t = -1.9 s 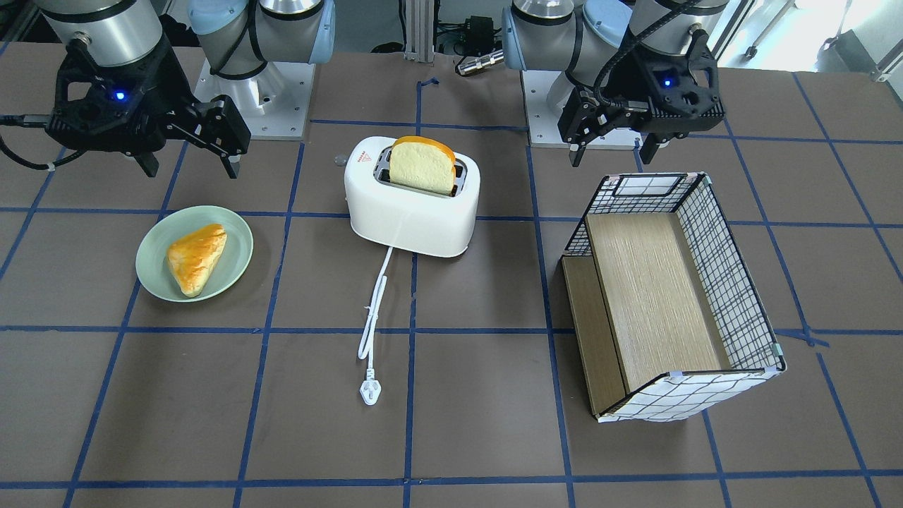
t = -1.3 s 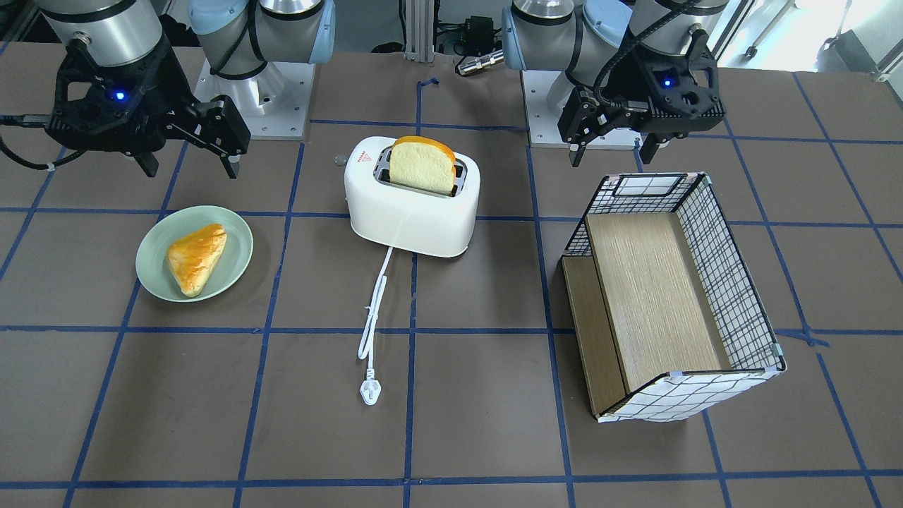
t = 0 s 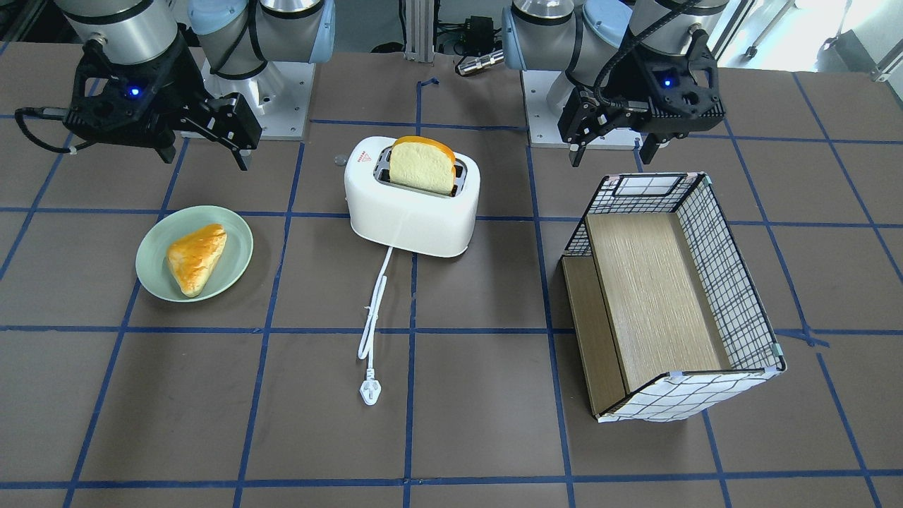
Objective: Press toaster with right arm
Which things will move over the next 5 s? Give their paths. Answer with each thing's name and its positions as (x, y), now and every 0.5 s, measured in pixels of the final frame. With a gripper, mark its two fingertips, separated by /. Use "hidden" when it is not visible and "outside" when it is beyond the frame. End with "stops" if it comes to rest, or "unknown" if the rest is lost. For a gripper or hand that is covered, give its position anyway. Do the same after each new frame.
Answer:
robot's right gripper: (257, 157)/(198, 149) (292, 125)/(289, 124) (319, 128)/(319, 128) (326, 135)/(326, 135) (324, 143)/(324, 143) (325, 161)/(325, 161) (332, 155)/(332, 155) (335, 144)/(334, 144) (338, 142)/(338, 142) (338, 153)/(338, 153) (339, 156)/(339, 156)

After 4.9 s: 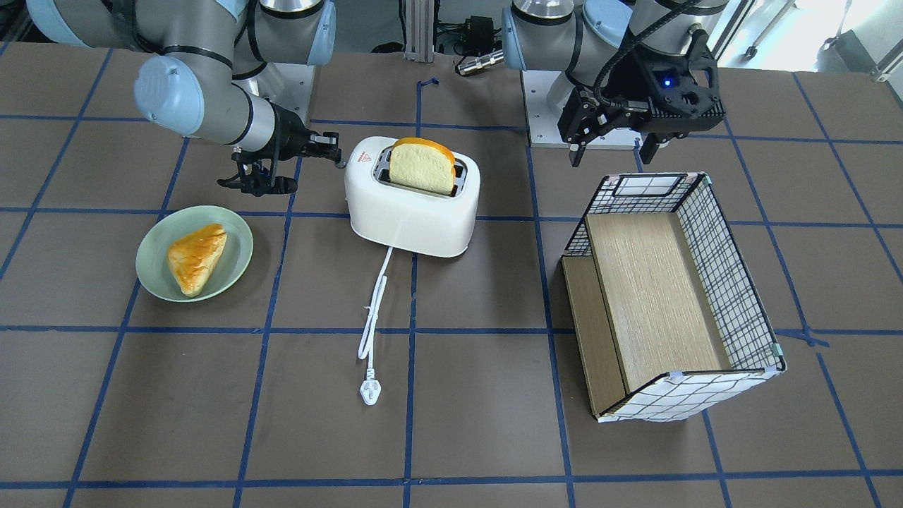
bread slice: (422, 169) (421, 174) (420, 178) (420, 182) (419, 186) (418, 187) (418, 183) (425, 167) stops
robot's right gripper: (339, 155)/(338, 155) (339, 161)/(339, 161) (339, 170)/(339, 170) (340, 172)/(339, 172) (341, 177)/(341, 177) (342, 182)/(342, 182) (339, 185)/(339, 185) (334, 183)/(334, 183) (306, 168)/(306, 168) (251, 161)/(250, 161) (225, 184)/(187, 180)

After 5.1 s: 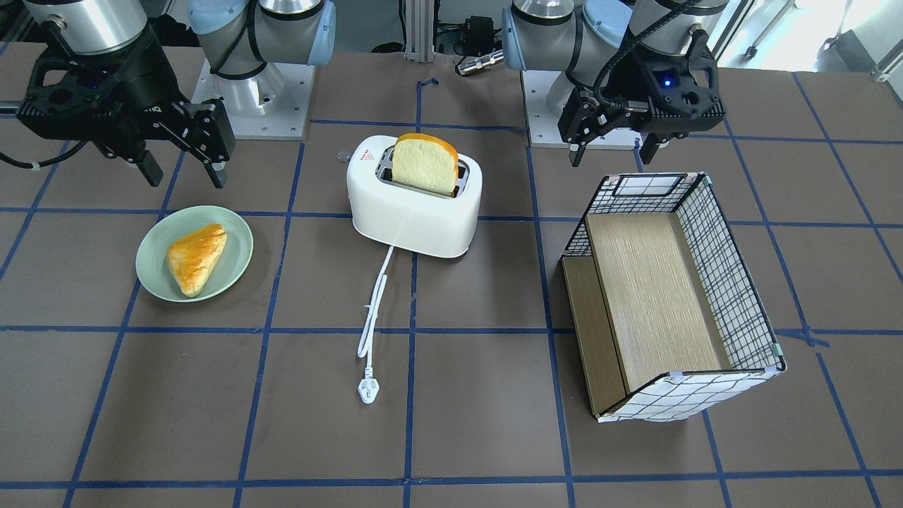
robot's right gripper: (220, 184)/(170, 182) (203, 170)/(121, 172) (188, 165)/(102, 168) (209, 193)/(129, 200) (212, 193)/(133, 197) (199, 181)/(119, 180) (206, 177)/(128, 177) (219, 172)/(143, 174) (240, 174)/(167, 174) stops

